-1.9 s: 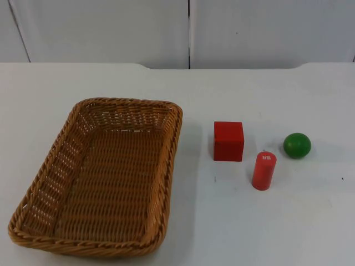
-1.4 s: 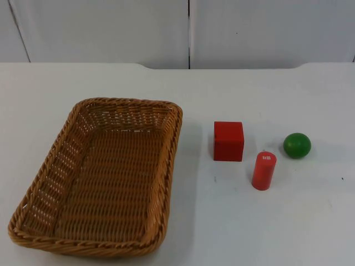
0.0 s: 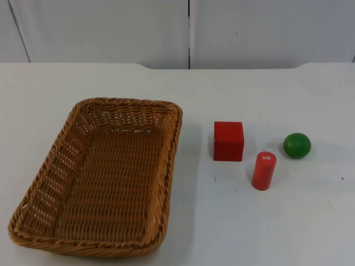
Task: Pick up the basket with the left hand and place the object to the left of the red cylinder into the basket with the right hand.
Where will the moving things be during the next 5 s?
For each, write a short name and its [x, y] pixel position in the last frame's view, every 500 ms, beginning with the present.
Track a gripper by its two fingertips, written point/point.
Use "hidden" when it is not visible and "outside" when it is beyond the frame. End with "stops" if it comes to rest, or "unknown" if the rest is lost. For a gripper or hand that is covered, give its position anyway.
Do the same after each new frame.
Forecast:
robot's left gripper: outside outside outside outside outside outside outside outside outside outside/[27, 123] [17, 147]/[66, 146]

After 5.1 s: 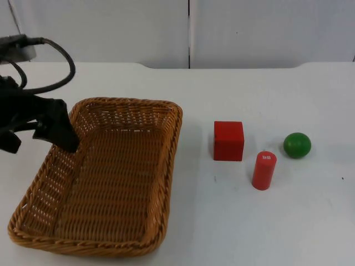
brown wicker basket: [101, 176] [101, 176] [101, 176] [98, 181] [96, 167] [93, 142] [88, 156] [80, 152] [72, 150] stops
robot's left gripper: [23, 150]/[71, 149] [37, 173]/[81, 172] [44, 180]/[78, 179] [63, 183]/[68, 183] [61, 164]/[67, 163] [48, 138]/[55, 136] [39, 151]/[46, 149] [23, 149]/[30, 147] stops

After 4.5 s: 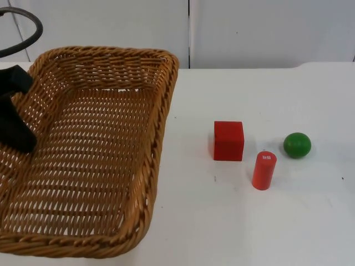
red cube: [229, 141] [229, 141] [229, 141] [229, 141] [229, 141] [229, 141] [229, 141] [229, 141] [229, 127] [235, 91] [244, 51]
robot's right gripper: outside outside outside [290, 58]/[321, 36] [251, 93]/[272, 67] [222, 130]/[237, 100] [211, 153]/[224, 122] [213, 162]/[224, 133] [217, 150]/[223, 133] [222, 81]/[229, 63] outside

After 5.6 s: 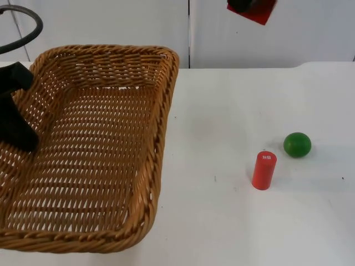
red cube: [254, 2] [194, 5] [150, 16] [134, 56] [130, 89] [128, 102] [127, 104] [127, 105] [127, 105] [127, 105] [124, 109]
robot's right gripper: [240, 1]/outside [175, 4]/outside outside [107, 64]/[126, 44] [106, 98]/[124, 78] [100, 104]/[128, 74] [115, 32]/[148, 2] [230, 8]/outside outside outside outside

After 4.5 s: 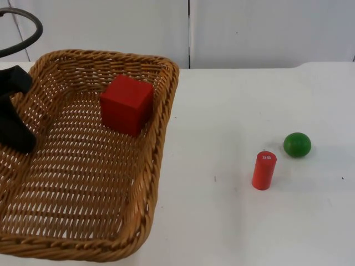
brown wicker basket: [74, 154] [74, 154] [84, 152] [91, 161] [93, 172] stops
red cube: [127, 105] [124, 109] [131, 114] [135, 126] [135, 138] stops
robot's left gripper: [25, 150]/[31, 148] [25, 152]/[32, 150] [45, 154]/[51, 152] [57, 162]/[63, 160] [59, 177]/[64, 175] [60, 177]/[65, 175] [59, 178]/[71, 173] [35, 160]/[73, 148] outside/[32, 99] outside/[4, 31] outside

